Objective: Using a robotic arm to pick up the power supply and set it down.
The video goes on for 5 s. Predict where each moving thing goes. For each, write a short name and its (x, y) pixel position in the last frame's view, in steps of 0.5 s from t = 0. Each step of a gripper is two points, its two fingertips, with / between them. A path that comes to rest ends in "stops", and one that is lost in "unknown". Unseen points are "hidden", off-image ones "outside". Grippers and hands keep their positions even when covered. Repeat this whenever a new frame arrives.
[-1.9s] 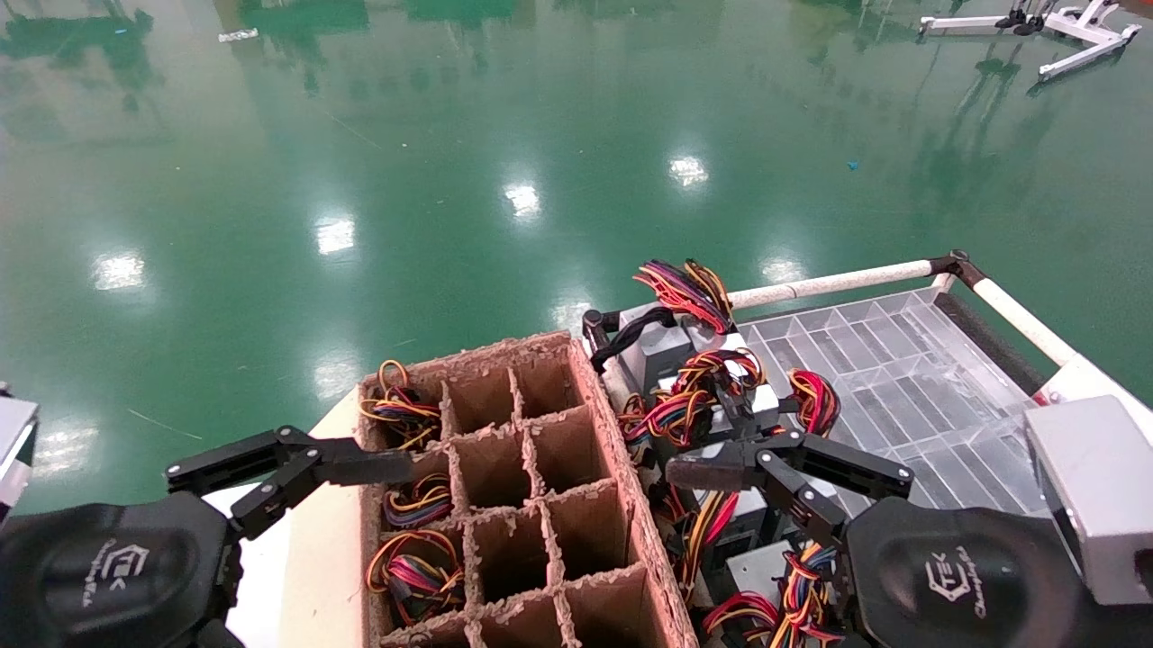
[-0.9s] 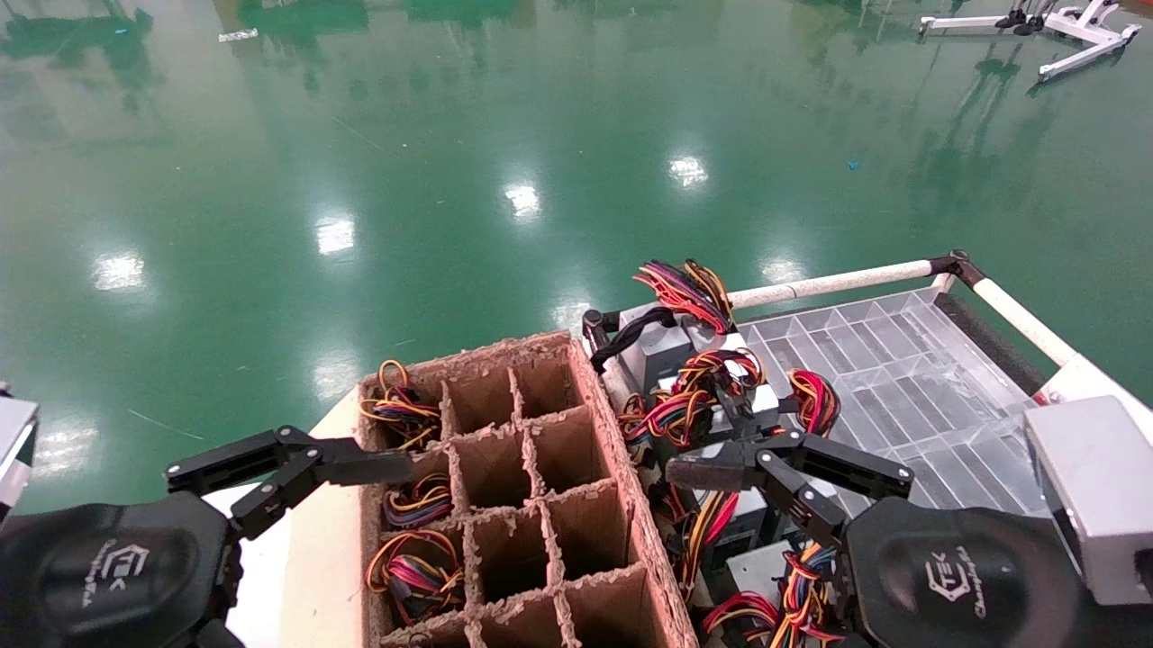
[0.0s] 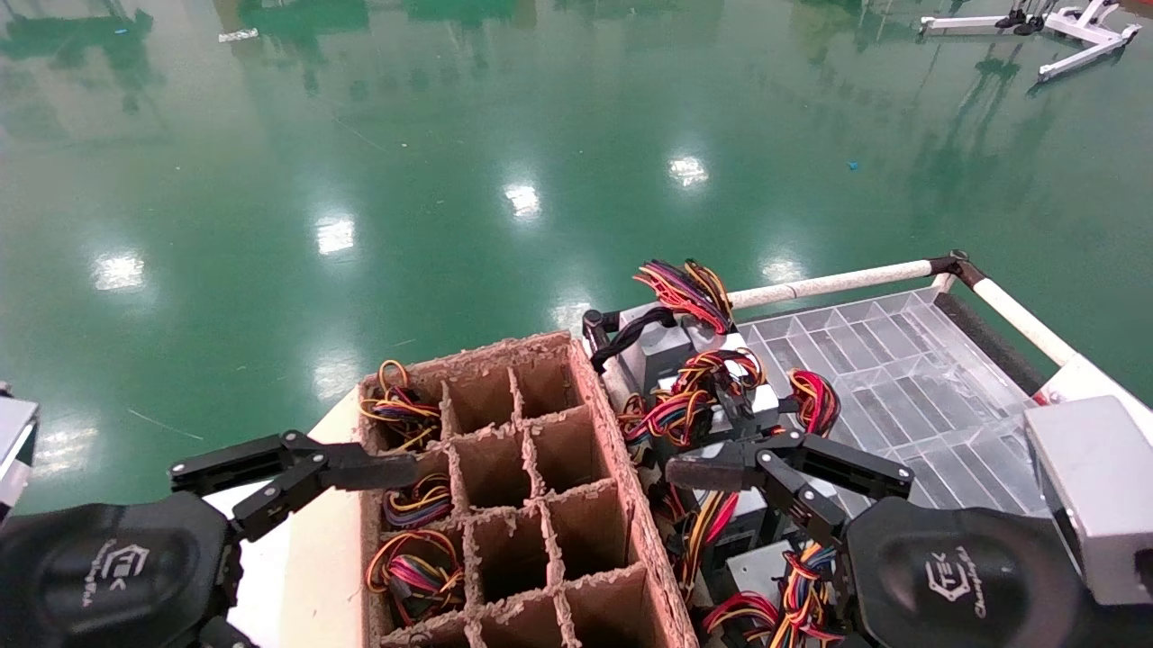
grey power supply with coloured cables: hidden hidden hidden hidden hidden hidden hidden hidden (455, 570) (579, 413) (765, 192)
robot's left gripper: outside/(412, 465) (427, 626)/(427, 484) (442, 578)/(441, 518) (444, 553)/(444, 540) (445, 551)/(444, 542) (444, 553)/(444, 541) (442, 575)/(442, 520) (428, 624)/(428, 486) outside/(413, 466) outside/(409, 462) outside/(409, 462)
robot's right gripper: outside/(680, 516) outside/(628, 554) outside/(507, 600) outside/(452, 630) outside/(441, 644) outside outside outside (492, 530)/(493, 523) (614, 286)/(615, 280) (793, 42)/(796, 37)

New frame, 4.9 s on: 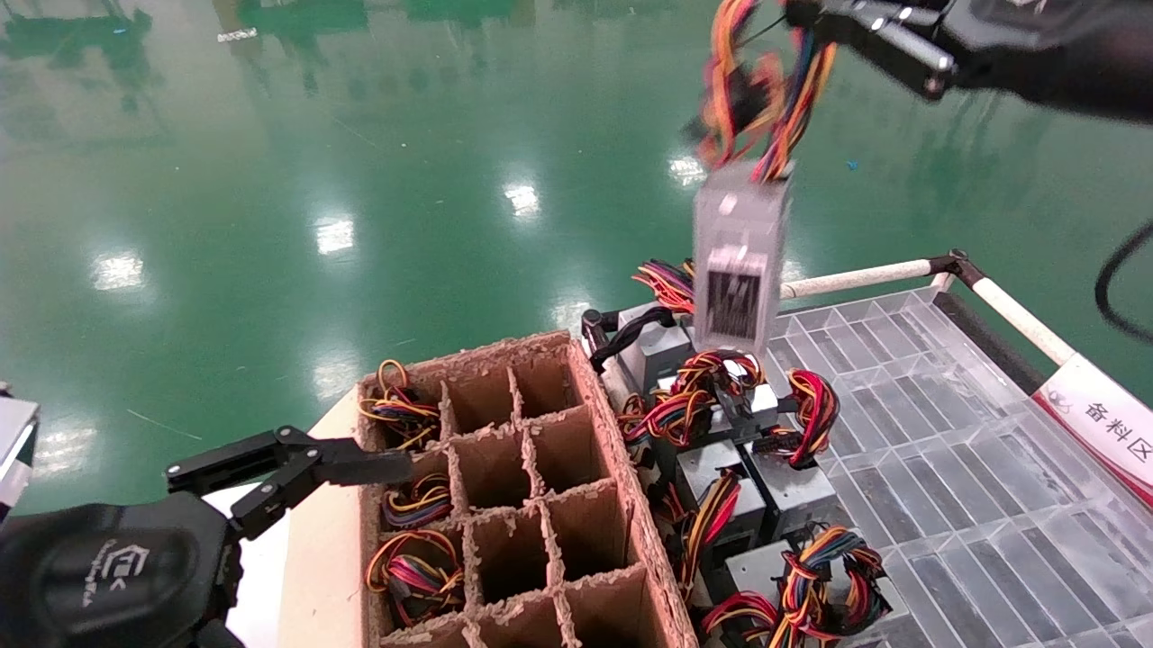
grey power supply with coloured cables: (748, 194) (832, 184) (787, 231) (760, 267) (754, 284) (762, 283) (761, 280) (770, 292) (788, 292) stops
robot's right gripper: (765, 61)/(768, 56) (832, 73)/(835, 69) (801, 138)/(803, 134) (747, 183)/(748, 179) (750, 214)/(752, 210) (767, 198)/(770, 196) (774, 194)/(777, 192) (792, 214)/(795, 212) (824, 202)/(828, 201) (821, 215)/(824, 214) (840, 229)/(843, 228)

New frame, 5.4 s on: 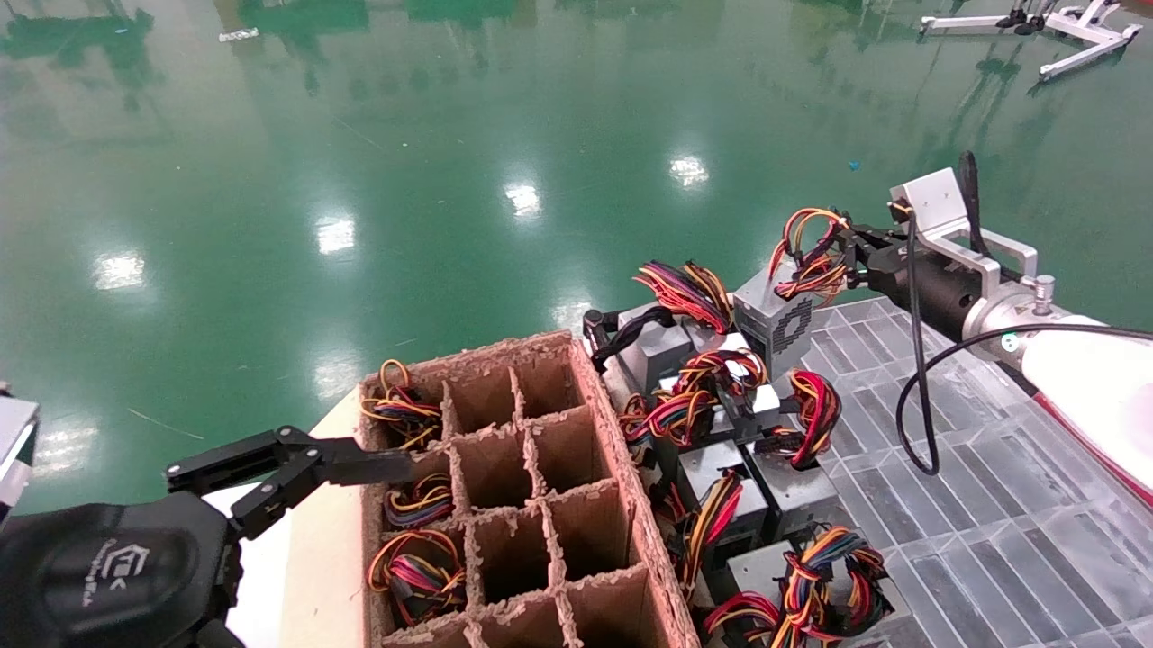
grey power supply with coloured cables: (784, 299) (779, 305) (777, 313) (786, 322) (801, 326) (791, 321) (764, 313) (763, 296) (758, 305) (754, 308) (750, 311)
robot's right gripper: (834, 238)/(837, 237) (826, 260)/(829, 258) (817, 283)/(819, 281) (829, 309)/(831, 307) (865, 312)/(868, 309) (824, 267)/(826, 265) (774, 250)/(776, 247) (775, 230)/(778, 228) (766, 247)/(769, 244) (766, 247)/(775, 240) (770, 239)/(799, 215)

